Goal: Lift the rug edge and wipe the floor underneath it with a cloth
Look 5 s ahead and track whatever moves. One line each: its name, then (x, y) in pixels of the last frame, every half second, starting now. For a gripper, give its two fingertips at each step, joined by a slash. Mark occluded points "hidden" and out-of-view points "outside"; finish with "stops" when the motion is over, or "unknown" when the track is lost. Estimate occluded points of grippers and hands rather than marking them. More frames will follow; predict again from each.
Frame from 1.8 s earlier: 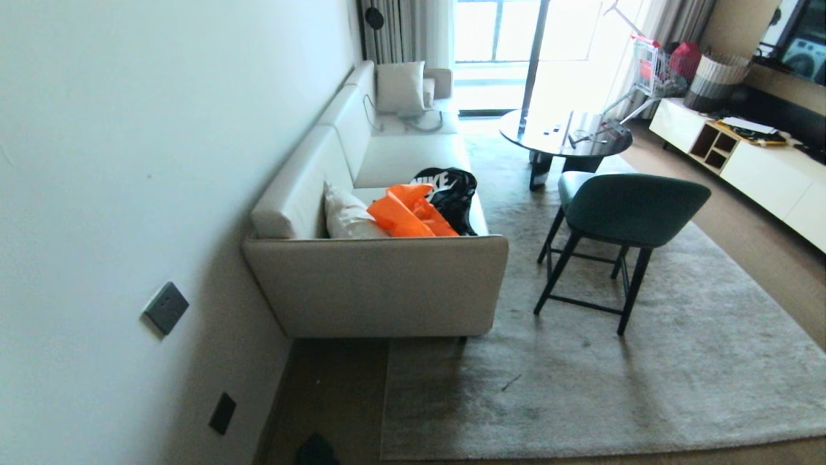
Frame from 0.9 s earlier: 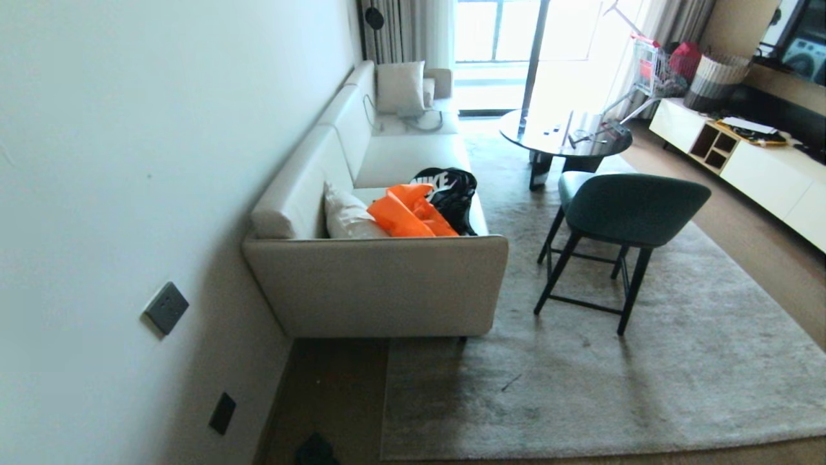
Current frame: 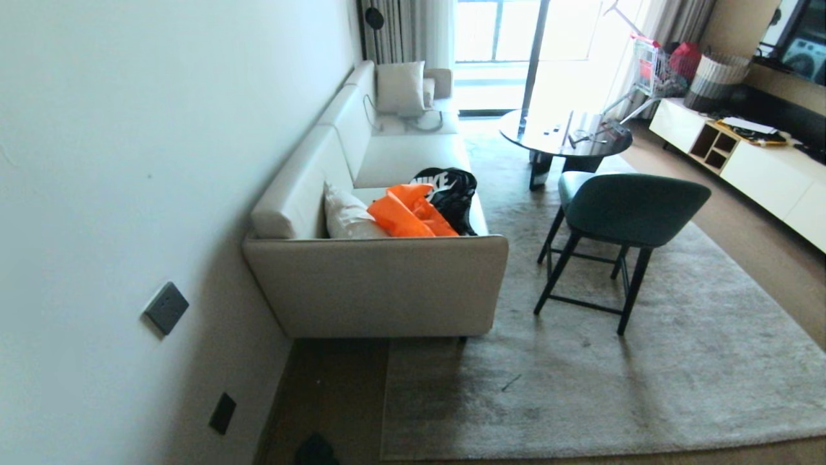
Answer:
dark grey cloth: (312, 460) (312, 460) (312, 460) (311, 459) (310, 457) (307, 452) (302, 446) (294, 438) (289, 433) stops

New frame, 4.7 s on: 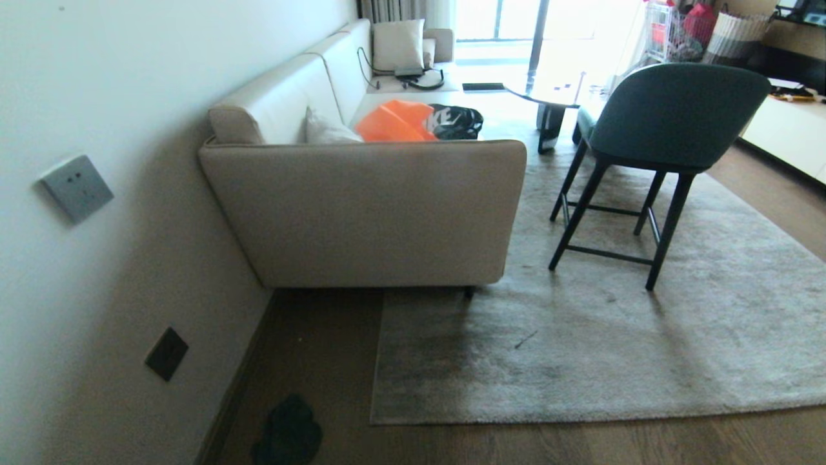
dark grey cloth: (288, 431) (287, 431) (287, 430) (287, 430) (287, 430) (286, 422) (285, 406) (283, 387) (279, 370) (275, 353) (270, 336)

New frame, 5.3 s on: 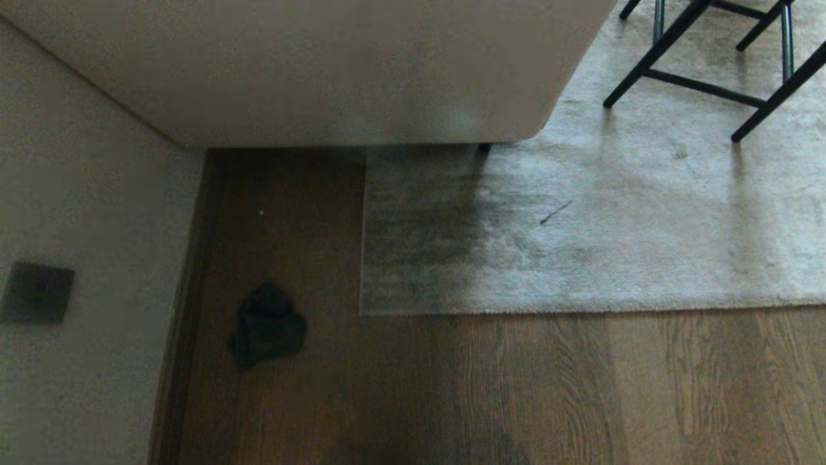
dark grey cloth: (267, 327) (260, 312) (250, 298) (237, 283) (220, 269) (204, 258) (198, 254) stops

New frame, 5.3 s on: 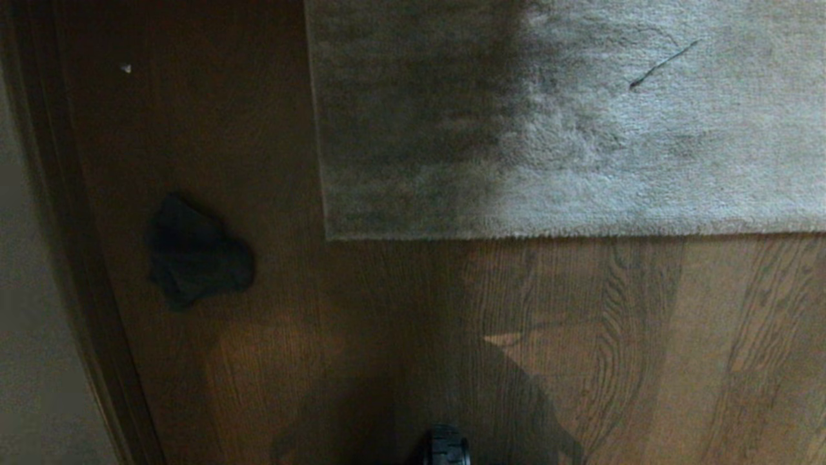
robot's left gripper: outside outside outside outside (28, 428)/(31, 429) (62, 402)/(64, 402) (85, 366)/(87, 365) (75, 333)/(120, 317) (74, 356)/(140, 330) (108, 353)/(172, 327) (138, 361)/(198, 334)

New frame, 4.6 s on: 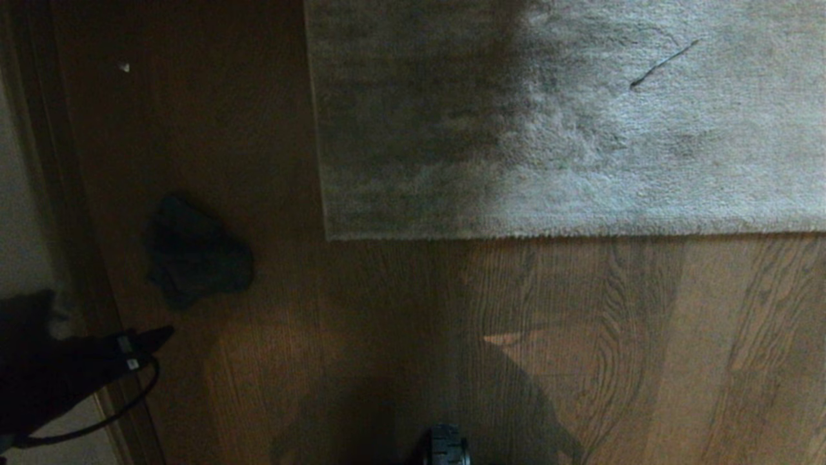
robot's left gripper: (115, 353)/(178, 327) (141, 360)/(201, 334) (156, 353)/(214, 328) (179, 329)/(232, 308) (177, 314)/(229, 294) (168, 304)/(222, 284) (165, 302)/(218, 281) (164, 299)/(217, 279) (181, 289)/(206, 279) (197, 285)/(198, 285) (201, 282)/(202, 282)

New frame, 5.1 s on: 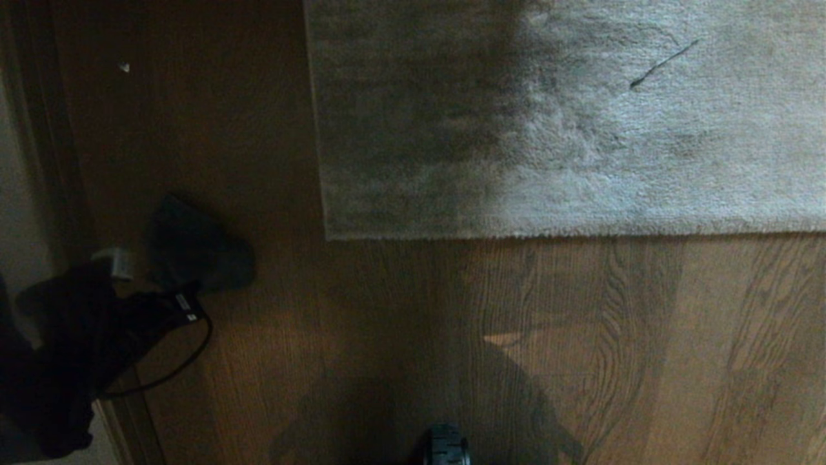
dark grey cloth: (197, 251) (197, 251) (197, 251) (194, 246) (189, 241) (183, 238) (175, 235) (174, 236) (177, 233) (173, 228) (170, 216)
robot's left gripper: (203, 284)/(204, 283) (211, 288)/(216, 286) (204, 290)/(238, 281) (211, 266)/(252, 254) (203, 245)/(245, 233) (194, 245)/(237, 233) (195, 249)/(222, 241) (211, 251)/(213, 251) (214, 250)/(215, 249) (204, 237)/(205, 236) (175, 217)/(176, 217)

